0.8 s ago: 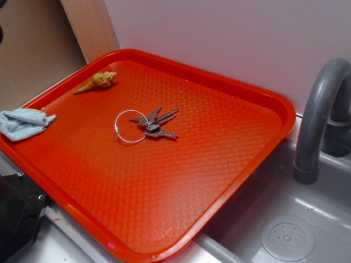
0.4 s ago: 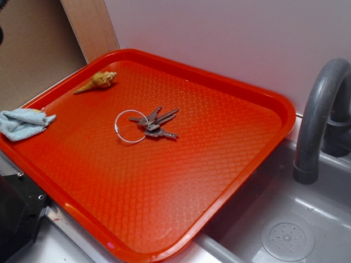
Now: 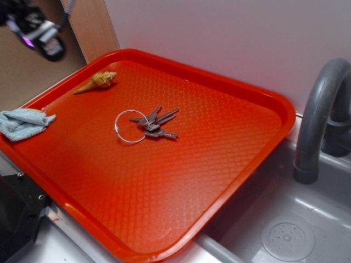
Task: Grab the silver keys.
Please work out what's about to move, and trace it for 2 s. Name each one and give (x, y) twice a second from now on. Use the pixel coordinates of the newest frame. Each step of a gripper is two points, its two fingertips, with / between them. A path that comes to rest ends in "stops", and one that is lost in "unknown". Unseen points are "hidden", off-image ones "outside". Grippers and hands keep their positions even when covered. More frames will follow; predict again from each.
robot's right gripper: (35, 44)/(52, 53) (96, 101)/(114, 104) (120, 121)/(139, 126) (131, 119)/(143, 122) (133, 124)/(139, 126)

